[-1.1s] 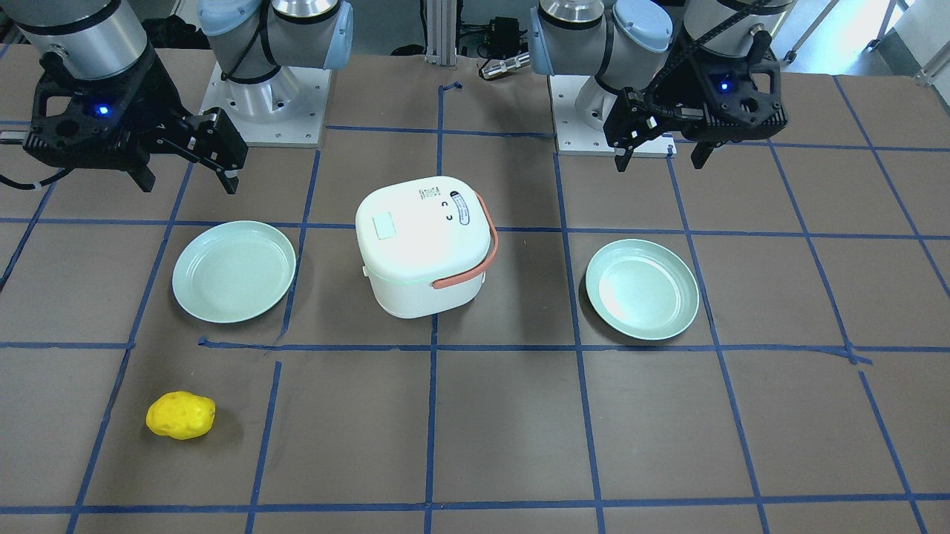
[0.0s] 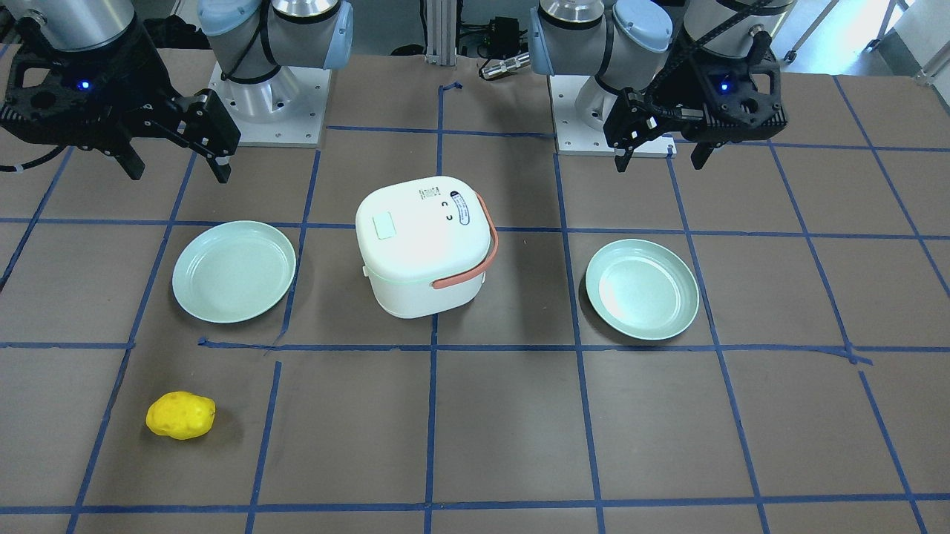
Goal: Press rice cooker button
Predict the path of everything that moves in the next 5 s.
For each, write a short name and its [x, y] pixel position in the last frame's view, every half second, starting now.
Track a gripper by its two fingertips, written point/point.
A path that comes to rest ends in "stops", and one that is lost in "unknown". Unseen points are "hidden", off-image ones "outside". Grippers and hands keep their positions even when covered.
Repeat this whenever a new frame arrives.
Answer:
robot's right gripper: [222, 178]/[142, 174] [224, 174]/[145, 169] [226, 173]/[147, 168] [270, 178]/[204, 176] [323, 184]/[322, 184] [359, 193]/[359, 193] [373, 211]/[373, 211] [380, 218]/[380, 218] stops

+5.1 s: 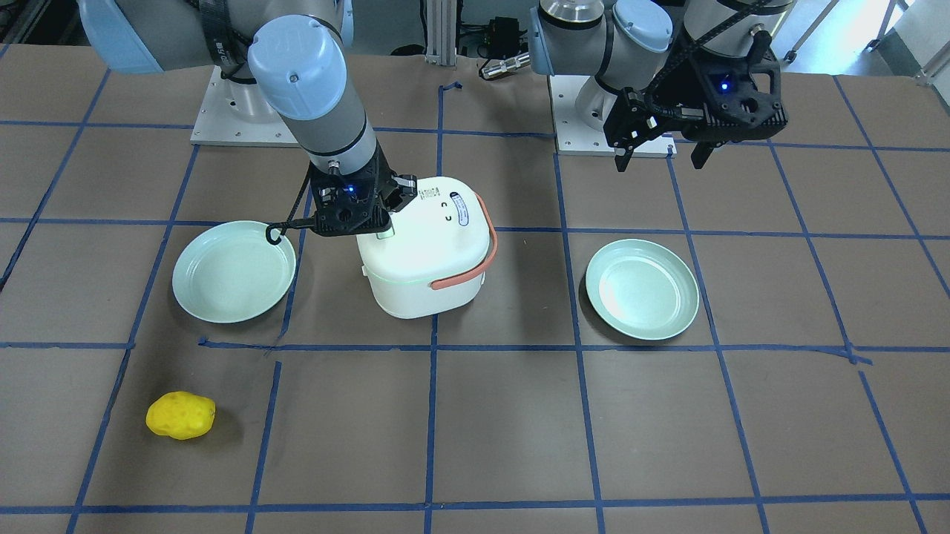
robot's right gripper: [383, 220]/[383, 220] [386, 216]/[386, 216] [395, 172]/[395, 172] [330, 171]/[330, 171] [229, 190]/[228, 190] [154, 197]/[94, 195] [165, 193]/[82, 185] [212, 186]/[131, 179] [222, 184]/[141, 178] stops

